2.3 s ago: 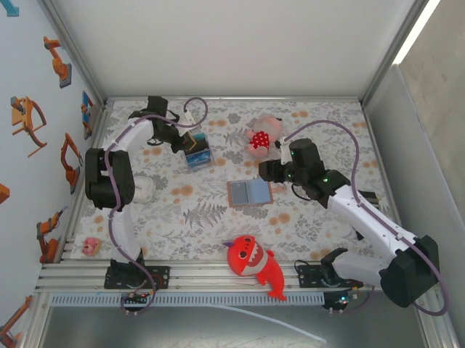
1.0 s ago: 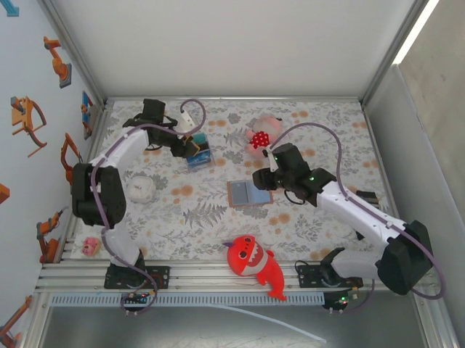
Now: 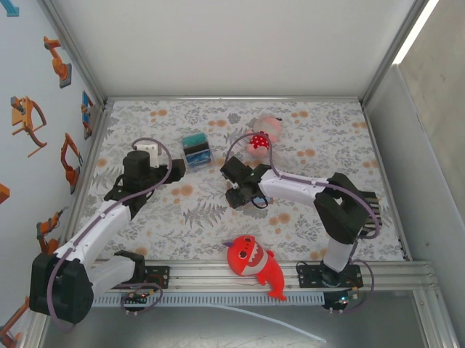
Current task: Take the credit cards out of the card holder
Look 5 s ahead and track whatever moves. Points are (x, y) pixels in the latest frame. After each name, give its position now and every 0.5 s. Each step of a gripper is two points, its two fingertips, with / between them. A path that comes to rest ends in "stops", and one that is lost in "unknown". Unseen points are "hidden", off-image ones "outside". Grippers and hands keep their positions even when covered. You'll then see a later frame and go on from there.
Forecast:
robot's left gripper: (156, 163)/(180, 163) (152, 163)/(176, 160) (151, 160)/(174, 155) (151, 159)/(174, 155) (155, 156)/(179, 154) (162, 155)/(187, 155) (168, 155)/(193, 157) (171, 155)/(196, 159) (175, 157)/(200, 162) (181, 161)/(205, 168) (188, 175)/(212, 182)
robot's right gripper: (234, 200)/(244, 194) (231, 201)/(242, 194) (233, 203)/(244, 196) (237, 200)/(243, 196) (233, 202)/(238, 200) (238, 199)/(245, 196) (251, 195)/(258, 193) (254, 196)/(263, 193) (261, 192)/(270, 190) (258, 188)/(263, 188) (245, 195)/(250, 195)

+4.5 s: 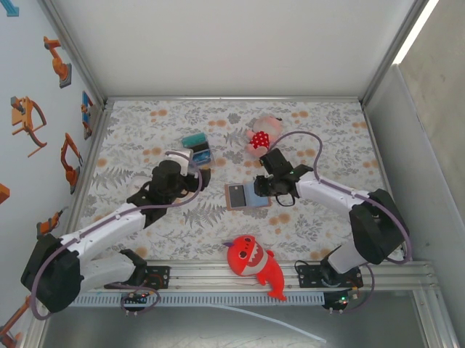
robot's left gripper: (181, 162)/(206, 169) (188, 175)/(212, 182) (192, 180)/(215, 186) (201, 182)/(223, 189) (203, 183)/(224, 192) stops
robot's right gripper: (258, 188)/(263, 188) (245, 195)/(250, 196) (242, 196)/(246, 196) (242, 199)/(246, 199) (241, 198)/(245, 198) (241, 198)/(244, 198) (240, 196)/(243, 197) (242, 195)/(242, 195) (245, 194)/(245, 194) (250, 194)/(250, 194) (253, 193)/(253, 193)

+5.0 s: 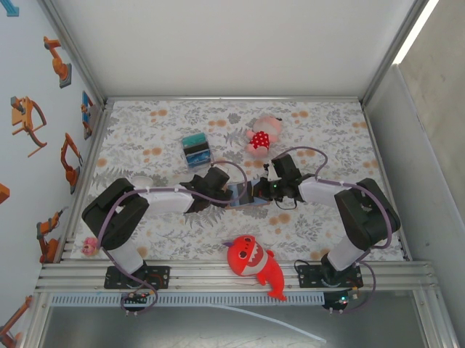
black credit card: (246, 193) (246, 193) (246, 192) (246, 191) (245, 191) (250, 190) (255, 189) (252, 184) (244, 182) (240, 188) (240, 192)
robot's left gripper: (204, 181)/(225, 193) (217, 176)/(237, 190) (217, 177)/(236, 191) (217, 176)/(236, 191) (217, 176)/(236, 191) (217, 176)/(236, 191) (216, 173)/(235, 188) (202, 157)/(226, 169) (200, 156)/(218, 171) (219, 171)/(226, 186) (230, 182)/(233, 191)
robot's right gripper: (253, 193)/(253, 193) (253, 194)/(253, 194) (254, 193)/(254, 193) (250, 190)/(252, 191) (248, 189)/(249, 190) (253, 190)/(253, 190) (258, 188)/(258, 188) (258, 184)/(258, 184) (246, 181)/(246, 181) (244, 188)/(244, 188) (241, 191)/(241, 191)

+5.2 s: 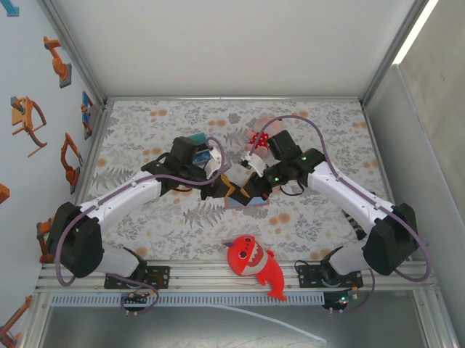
black credit card: (240, 194) (235, 183) (230, 173) (228, 168) (230, 171) (232, 173) (230, 174) (231, 175) (212, 156) (201, 144) (196, 144)
robot's left gripper: (232, 188)/(233, 190) (230, 189)/(230, 189) (219, 176)/(219, 176) (220, 168)/(220, 168) (220, 166)/(222, 170) (219, 156)/(224, 167) (225, 168)/(227, 172) (227, 173)/(227, 173) (209, 155)/(209, 155) (201, 144)/(201, 144) (197, 141)/(197, 141)
robot's right gripper: (242, 191)/(242, 191) (241, 190)/(246, 183) (241, 179)/(250, 171) (232, 171)/(236, 166) (236, 170)/(236, 170) (238, 176)/(238, 176) (237, 177)/(237, 177) (236, 179)/(239, 174) (240, 181)/(249, 170) (238, 179)/(254, 168) (241, 176)/(260, 167)

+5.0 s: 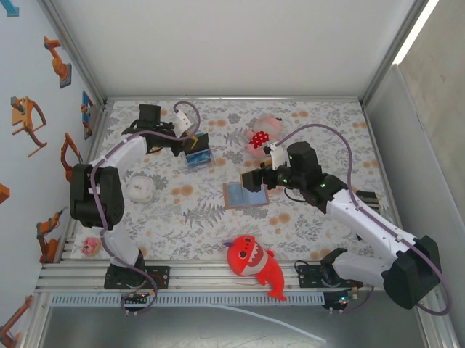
robot's left gripper: (196, 141)/(196, 141) (195, 139)/(196, 139) (196, 143)/(196, 143) (196, 144)/(196, 145) (194, 141)/(196, 145) (184, 131)/(197, 149) (186, 147)/(204, 163) (174, 172)/(198, 179) (154, 180)/(180, 178) (155, 185)/(181, 181) (155, 186)/(180, 182)
robot's right gripper: (241, 176)/(260, 167) (241, 175)/(260, 166) (241, 175)/(260, 166) (241, 175)/(260, 166) (242, 175)/(260, 167) (245, 179)/(262, 173) (243, 184)/(260, 178) (237, 189)/(254, 183) (228, 198)/(241, 192) (226, 200)/(239, 193) (228, 202)/(241, 195)

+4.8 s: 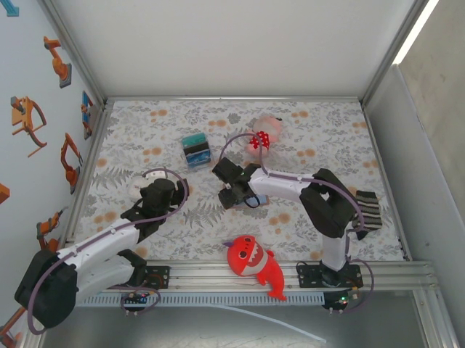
brown card holder with blue sleeves: (246, 194) (246, 194) (249, 193) (255, 191) (256, 191) (256, 191) (256, 191) (254, 192) (253, 193) (255, 194) (259, 194)
robot's left gripper: (155, 185)/(181, 181) (155, 186)/(180, 183) (155, 186)/(180, 183) (154, 181)/(180, 178) (155, 180)/(181, 177) (159, 177)/(185, 176) (161, 177)/(186, 176) (161, 175)/(187, 175) (163, 173)/(189, 172) (164, 169)/(190, 169) (165, 167)/(191, 168)
robot's right gripper: (227, 201)/(239, 195) (229, 203)/(241, 196) (232, 200)/(241, 196) (239, 198)/(244, 196) (240, 196)/(244, 194) (238, 194)/(250, 189) (240, 196)/(252, 192) (243, 193)/(249, 192) (236, 199)/(241, 197) (244, 197)/(250, 195) (250, 192)/(257, 190)

